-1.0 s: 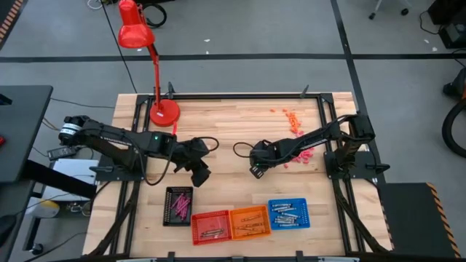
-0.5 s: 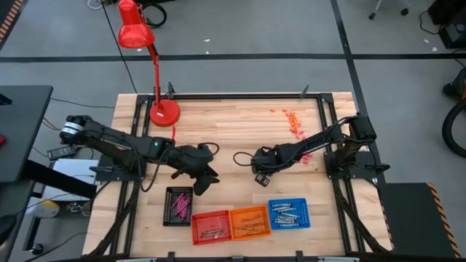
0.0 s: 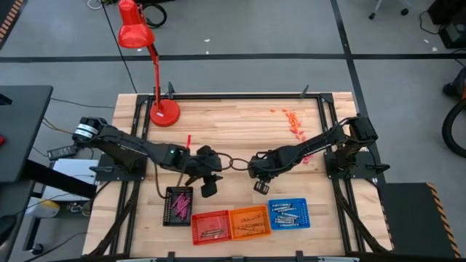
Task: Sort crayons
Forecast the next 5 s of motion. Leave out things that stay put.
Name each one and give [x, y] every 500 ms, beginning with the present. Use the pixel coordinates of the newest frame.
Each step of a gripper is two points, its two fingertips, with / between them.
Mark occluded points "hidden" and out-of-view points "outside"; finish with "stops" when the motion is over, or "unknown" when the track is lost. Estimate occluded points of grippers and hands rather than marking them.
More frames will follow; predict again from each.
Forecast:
robot's left gripper: [221, 171]/[223, 177] [220, 173]/[221, 179] [227, 172]/[228, 178] [227, 176]/[227, 183] [218, 197]/[217, 205] [196, 171]/[194, 180] [184, 133]/[185, 140] [173, 124]/[175, 127] [156, 117]/[157, 120] [159, 112]/[159, 114] [170, 117]/[170, 119]
robot's right gripper: [261, 175]/[261, 174] [262, 189]/[262, 188] [263, 216]/[262, 214] [254, 220]/[254, 218] [254, 220]/[254, 216] [253, 190]/[254, 186] [260, 144]/[261, 140] [272, 130]/[273, 127] [291, 122]/[292, 119] [315, 112]/[316, 110] [317, 114]/[318, 112]

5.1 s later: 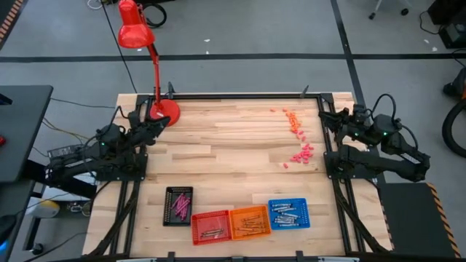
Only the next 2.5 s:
robot's left gripper: [171, 117]/[171, 119] [176, 122]/[176, 123] [178, 124]/[177, 126] [180, 132]/[182, 134] stops
robot's right gripper: [317, 114]/[318, 112] [301, 119]/[301, 118] [294, 125]/[294, 124] stops

